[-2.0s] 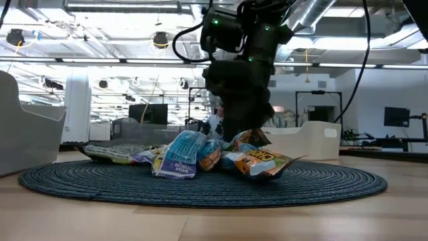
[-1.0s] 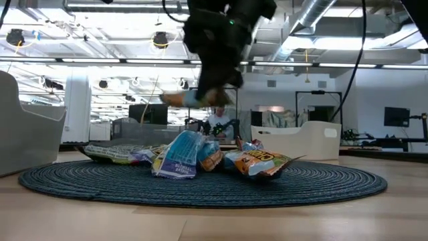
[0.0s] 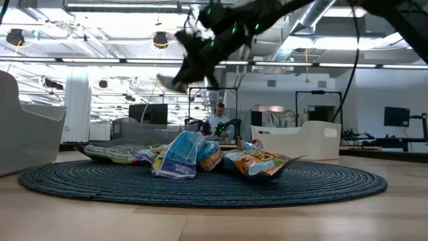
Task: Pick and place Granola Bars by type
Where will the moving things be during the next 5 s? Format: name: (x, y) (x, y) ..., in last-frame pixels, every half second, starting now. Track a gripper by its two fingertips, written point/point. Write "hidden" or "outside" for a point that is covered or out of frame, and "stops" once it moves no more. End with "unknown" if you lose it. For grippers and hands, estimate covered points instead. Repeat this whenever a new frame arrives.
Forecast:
orange and blue granola bar: (172, 84) (160, 122) (155, 139) (155, 141) (155, 141) (155, 141) (155, 141) (155, 141) (155, 141) (155, 141) hidden
robot's left gripper: outside outside outside outside outside outside (168, 38)/(168, 27) (151, 55)/(144, 44) (146, 127)/(134, 125) (145, 143)/(134, 146) (125, 158)/(115, 159)
robot's right gripper: (174, 83)/(174, 83) (162, 93)/(163, 94) (159, 87)/(167, 96) (220, 87)/(221, 95) (241, 76)/(236, 86) (251, 48)/(249, 57) (295, 46)/(295, 56) (311, 26)/(308, 38) (307, 32)/(305, 43) stops

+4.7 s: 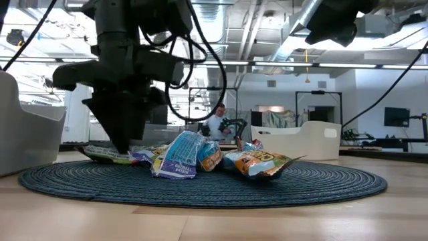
green and silver granola bar: (120, 153) (125, 142) (117, 120) (60, 52) (35, 47) hidden hidden hidden hidden hidden hidden
purple and green Chewy granola bar: (159, 156) (160, 156) (161, 156) (161, 157) (160, 157) (160, 157) (160, 157) (160, 157) (160, 157) (162, 156) (168, 155)
orange and blue granola bar: (210, 155) (211, 156) (212, 156) (212, 156) (212, 156) (212, 156) (212, 156) (212, 156) (212, 156) (214, 156) (227, 157)
orange Chewy granola bar: (259, 163) (261, 164) (263, 164) (263, 164) (263, 164) (263, 164) (263, 164) (263, 164) (263, 164) (264, 164) (272, 164)
red and blue granola bar: (250, 148) (250, 148) (251, 148) (251, 148) (251, 148) (251, 148) (251, 148) (251, 148) (251, 148) (253, 148) (264, 149)
round dark blue placemat: (203, 181) (204, 181) (205, 181) (205, 181) (205, 181) (205, 181) (205, 181) (205, 181) (205, 181) (208, 181) (222, 180)
robot's left gripper: (136, 152)/(125, 153) (124, 158)/(117, 159) (140, 124)/(139, 124) (56, 52)/(57, 52) (18, 49)/(21, 49) (5, 51)/(22, 54) (60, 43)/(72, 41) (66, 41)/(76, 41) (52, 37)/(64, 33) (56, 34)/(69, 29) (57, 33)/(70, 29)
robot's right gripper: (308, 30)/(307, 42) (308, 30)/(306, 42) (308, 31)/(306, 43) (306, 34)/(304, 45) (289, 46)/(288, 54) (286, 40)/(284, 49) (247, 42)/(243, 54) (209, 70)/(199, 76) (189, 106)/(172, 106) (201, 124)/(176, 119) (211, 158)/(185, 151)

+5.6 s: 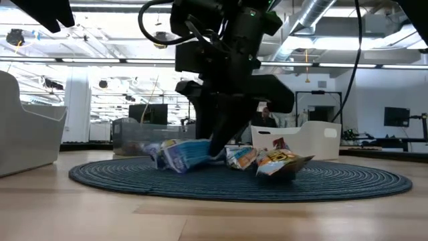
blue and purple granola bar: (191, 154) (195, 137) (194, 141) (191, 151) (193, 148) (196, 141) (209, 117) (247, 91) (282, 82) (293, 94) hidden
purple and green Chewy granola bar: (175, 154) (175, 136) (175, 140) (175, 151) (177, 153) (180, 153) stops
robot's left gripper: (57, 33)/(69, 29) (58, 33)/(70, 28) (58, 33)/(70, 28) (58, 33)/(70, 29) (58, 33)/(70, 29) (58, 33)/(70, 29) (58, 32)/(69, 29) (64, 31)/(74, 27) (84, 32)/(91, 31) (97, 39)/(105, 41) (101, 41)/(111, 41)
robot's right gripper: (213, 152)/(201, 148) (212, 140)/(211, 140) (210, 127)/(205, 127) (213, 134)/(203, 133) (219, 148)/(208, 147) (216, 147)/(213, 147) (214, 111)/(214, 112) (257, 86)/(257, 87) (293, 73)/(293, 73) (297, 104)/(298, 104) (296, 102)/(303, 102)

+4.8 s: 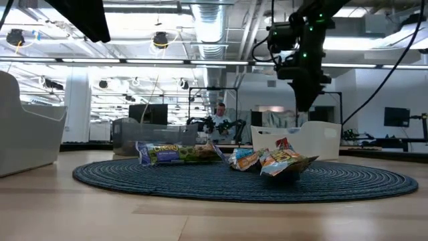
orange and blue granola bar: hidden hidden hidden hidden hidden hidden hidden hidden (188, 114) (174, 109) (165, 126)
orange Chewy granola bar: (286, 165) (286, 165) (286, 165) (286, 165) (286, 165) (286, 165) (281, 165) (271, 164) stops
robot's left gripper: (97, 42)/(105, 43) (131, 47)/(138, 44) (178, 71)/(174, 69) (200, 115)/(188, 117) (192, 135)/(180, 136) (185, 149)/(173, 152) (182, 158)/(171, 161) (176, 151)/(174, 152) (184, 118)/(183, 118) (167, 107)/(168, 108) (157, 111)/(159, 112)
robot's right gripper: (299, 110)/(304, 110) (290, 65)/(295, 69) outside/(316, 14) outside outside outside outside outside outside outside outside

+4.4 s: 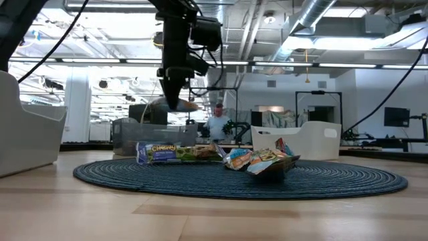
orange and blue granola bar: (175, 105) (167, 123) (158, 140) stops
robot's left gripper: (171, 108)/(172, 109) (157, 111)/(159, 112) (154, 110)/(158, 112) (160, 74)/(163, 72) outside outside outside outside outside outside outside
robot's right gripper: outside outside outside outside outside (241, 32)/(237, 41) (202, 76)/(196, 86) (194, 119)/(188, 124) (200, 142)/(194, 144) (203, 153)/(201, 150) (207, 154)/(206, 152)

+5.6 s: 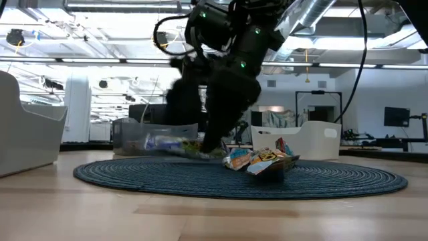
purple and green Chewy granola bar: (187, 147) (191, 114) (241, 91) (277, 99) (290, 119) hidden hidden hidden hidden hidden hidden
robot's left gripper: outside outside outside outside outside outside outside (203, 46)/(216, 33) (231, 102)/(253, 91) (234, 136)/(266, 126) (226, 165)/(262, 158)
robot's right gripper: (206, 148)/(206, 148) (206, 113)/(206, 113) (249, 79)/(249, 79) (287, 102)/(287, 102) (298, 118)/(300, 118) (290, 93)/(296, 97) (305, 17)/(302, 32) (327, 2)/(323, 20) (353, 8)/(347, 22) (362, 6)/(353, 19) (365, 9)/(355, 21)

